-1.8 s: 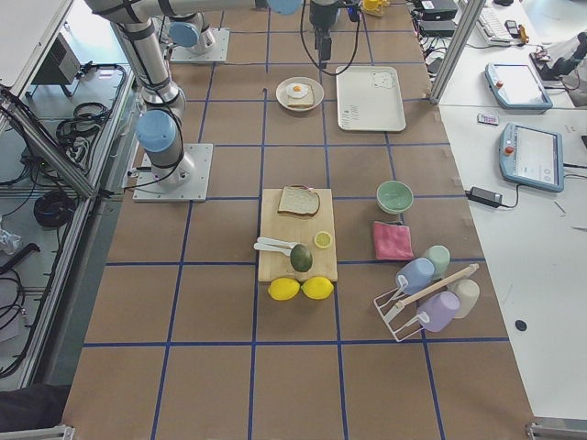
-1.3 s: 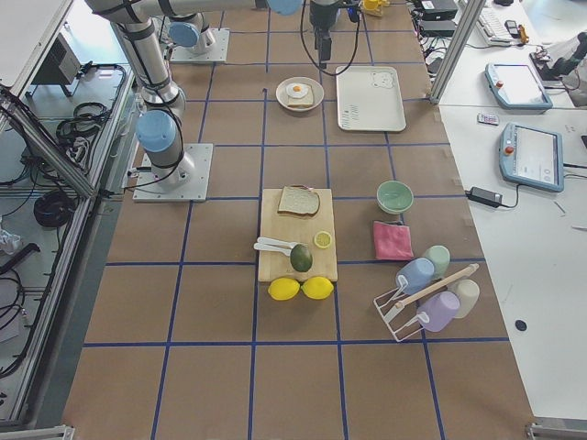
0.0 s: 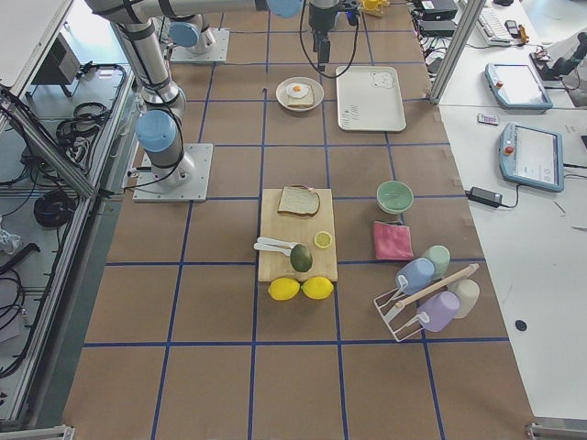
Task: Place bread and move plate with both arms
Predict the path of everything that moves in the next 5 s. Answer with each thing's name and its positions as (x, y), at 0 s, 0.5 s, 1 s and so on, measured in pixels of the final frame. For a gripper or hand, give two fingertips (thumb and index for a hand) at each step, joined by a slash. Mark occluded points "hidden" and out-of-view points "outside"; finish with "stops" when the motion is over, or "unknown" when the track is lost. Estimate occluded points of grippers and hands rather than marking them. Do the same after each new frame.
robot's right gripper: (317, 53)/(321, 71) (316, 54)/(320, 72) (316, 55)/(320, 73) (316, 55)/(320, 73) (315, 68)/(318, 86) (308, 122)/(308, 139) (293, 159)/(291, 176) (289, 173)/(287, 190) (290, 179)/(288, 197) (289, 183)/(288, 197) (289, 185)/(287, 198)

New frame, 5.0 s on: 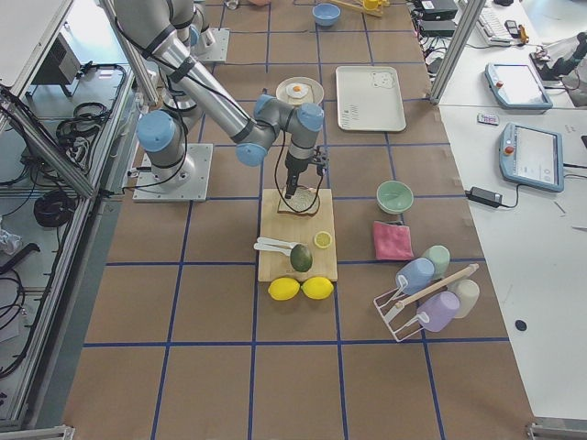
loose bread slice: (299, 201) (298, 200) (299, 200) (300, 199) (302, 196) (316, 166) (316, 132) (311, 97) (305, 87) (299, 85) (299, 88)
robot's right gripper: (288, 185)/(287, 198) (287, 188)/(287, 197) (287, 191)/(287, 194) (289, 190)/(289, 193) (292, 184)/(292, 186) (304, 159)/(304, 160) (312, 114)/(312, 115) (300, 82)/(300, 84) (292, 73)/(291, 74) (289, 73)/(289, 74) (289, 77)/(289, 78)

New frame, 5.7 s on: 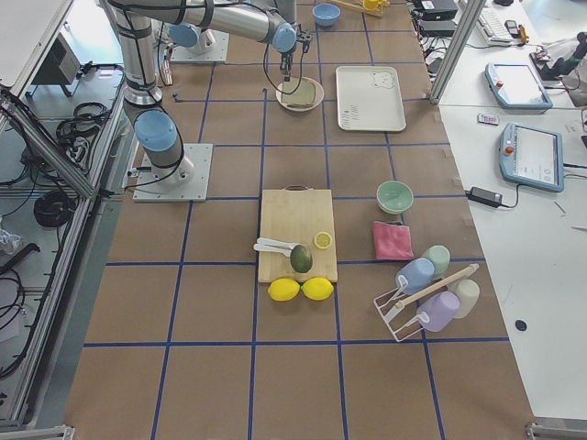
loose bread slice: (298, 91) (298, 90) (297, 90) (297, 90) (297, 90) (297, 90) (297, 90) (298, 90) (298, 90) (305, 84) (321, 79)
round white plate: (300, 93) (300, 93) (300, 93) (300, 93) (300, 93) (300, 93) (300, 93) (300, 93) (301, 93) (307, 88) (323, 83)
bread slice with fried egg: (300, 94) (300, 94) (300, 94) (300, 94) (300, 94) (300, 94) (300, 94) (300, 94) (301, 94) (307, 88) (323, 84)
human hand: outside outside outside outside outside (558, 39)/(549, 39) (548, 54)/(541, 50) stops
robot's left gripper: outside outside outside outside outside (304, 17)/(305, 27) (298, 57)/(300, 65) (293, 73)/(297, 79) (294, 79)/(295, 81) (297, 77)/(297, 77) (313, 66)/(313, 66)
robot's right gripper: (287, 81)/(287, 82) (287, 77)/(286, 79) (290, 73)/(285, 81) (296, 65)/(290, 79) (318, 56)/(318, 71) (327, 41)/(334, 59) (321, 42)/(327, 60) (319, 47)/(326, 65) stops

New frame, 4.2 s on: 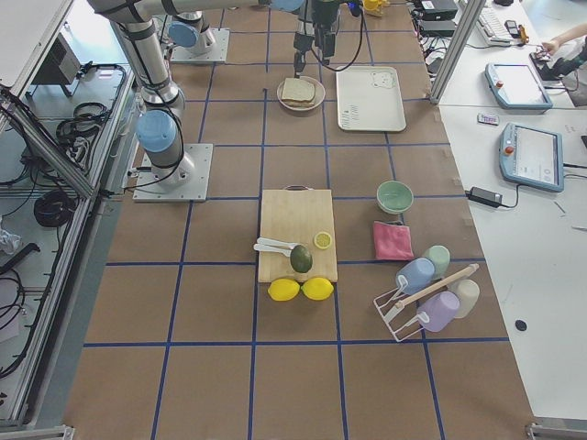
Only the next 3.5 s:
loose bread slice: (298, 90) (309, 80) (330, 79) (352, 80) (367, 82) stops
round white plate: (301, 93) (311, 84) (332, 83) (356, 84) (370, 86) stops
bread slice with fried egg: (301, 94) (311, 85) (332, 84) (356, 85) (370, 88) stops
robot's left gripper: (295, 80)/(295, 80) (302, 73)/(302, 74) (326, 61)/(326, 61) (354, 64)/(354, 64) (355, 77)/(356, 77) (356, 73)/(359, 74) (343, 44)/(352, 49) (314, 4)/(320, 12)

